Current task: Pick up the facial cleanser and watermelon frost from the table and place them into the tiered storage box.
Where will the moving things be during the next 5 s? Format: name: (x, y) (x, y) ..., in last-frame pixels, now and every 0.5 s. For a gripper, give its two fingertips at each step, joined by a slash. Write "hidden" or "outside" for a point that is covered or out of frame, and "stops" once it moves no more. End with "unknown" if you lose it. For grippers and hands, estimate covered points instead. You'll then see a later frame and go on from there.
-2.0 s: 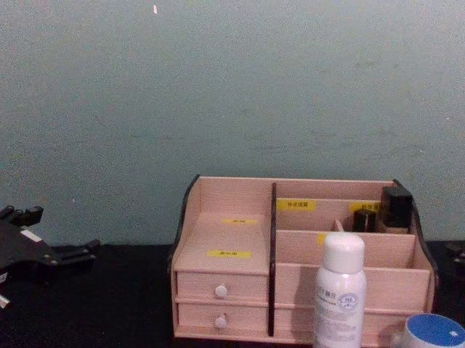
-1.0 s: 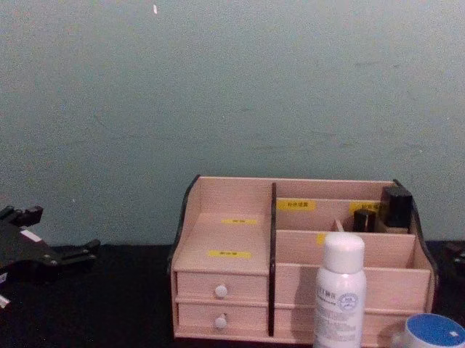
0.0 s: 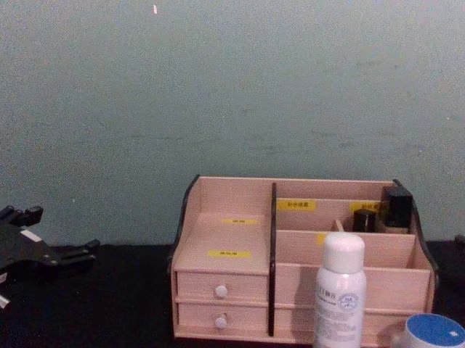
robot's right gripper: (462, 245)/outside (464, 215)/outside (438, 230)/outside (422, 291)/(458, 238) (391, 319)/(427, 269) (358, 318)/(392, 273) (325, 309)/(361, 269) (312, 316)/(349, 277) (311, 312)/(348, 276) (312, 311)/(348, 276) (318, 303)/(340, 282)

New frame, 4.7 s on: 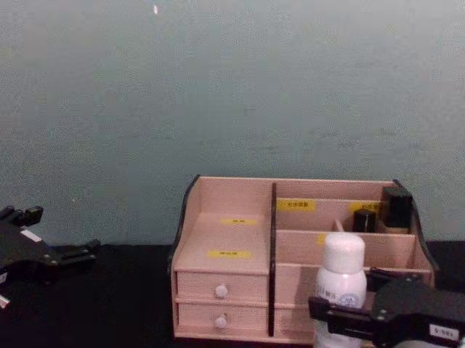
white spray bottle: (340, 306) (341, 304) (343, 302) (348, 287) (349, 230) (340, 153) (332, 158) (323, 162) (319, 176) (317, 197) (317, 207)
robot's right gripper: (314, 308)/(345, 278) (318, 303)/(340, 281) (320, 302)/(342, 280) (325, 284)/(347, 263) (325, 223)/(348, 207) (319, 146)/(343, 134) (306, 142)/(330, 130) (303, 151)/(327, 141) (300, 169)/(323, 158) (297, 190)/(320, 179) (298, 204)/(321, 193)

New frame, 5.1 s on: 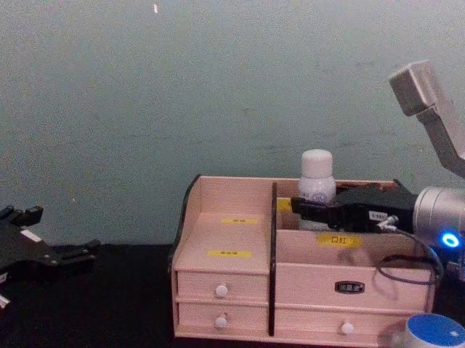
robot's right gripper: (298, 204)/(321, 193) (297, 204)/(322, 192) (291, 208)/(330, 188) (300, 184)/(341, 166) (334, 168)/(377, 151) (401, 207)/(441, 181) (441, 267)/outside (441, 321)/outside (429, 328)/outside (421, 330)/(458, 297) (420, 331)/(456, 299)

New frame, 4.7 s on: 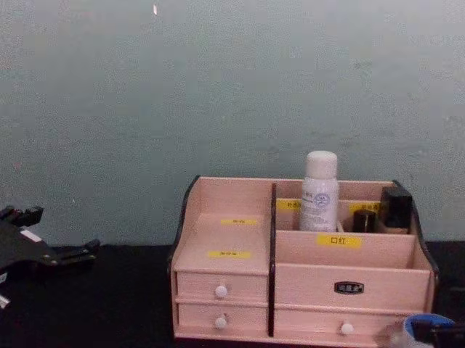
clear jar with blue lid: (428, 346) (427, 347) (427, 347) (427, 347) (427, 347) (427, 347) (427, 347) (427, 347) (427, 347) (424, 346) (401, 329)
robot's right gripper: (419, 332)/(456, 299) (421, 321)/(457, 290) (419, 329)/(454, 297) (419, 342)/(454, 309) outside/(452, 317) outside/(452, 319) outside/(452, 319) outside/(450, 320) (421, 347)/(446, 323) outside/(442, 322) (402, 329)/(421, 300)

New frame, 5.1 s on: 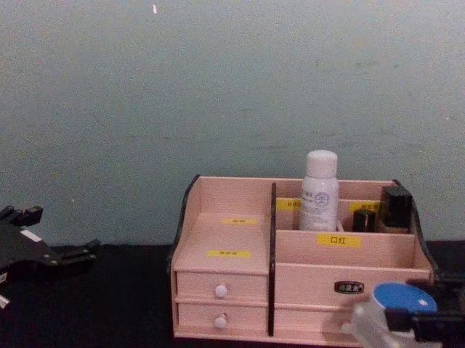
clear jar with blue lid: (395, 325) (339, 284) (291, 246) (256, 228) (237, 223) (235, 221) (235, 222) (235, 223) (234, 226) stops
robot's right gripper: (392, 318)/(411, 290) (336, 276)/(357, 250) (283, 237)/(306, 216) (245, 215)/(271, 197) (225, 211)/(252, 195) (223, 209)/(251, 195) (224, 210)/(251, 197) (223, 210)/(251, 196) (218, 213)/(257, 194) (230, 184)/(270, 164) (293, 199)/(328, 175)

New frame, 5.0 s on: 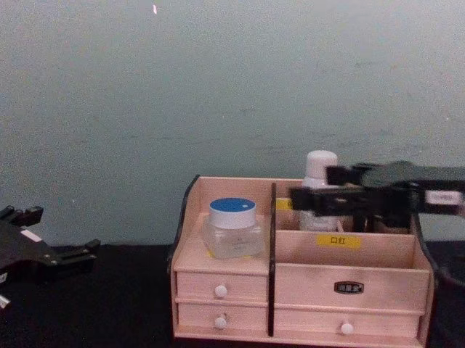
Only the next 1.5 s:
robot's right gripper: (293, 199)/(328, 175) (399, 182)/(449, 164) (461, 194)/outside (454, 234)/outside

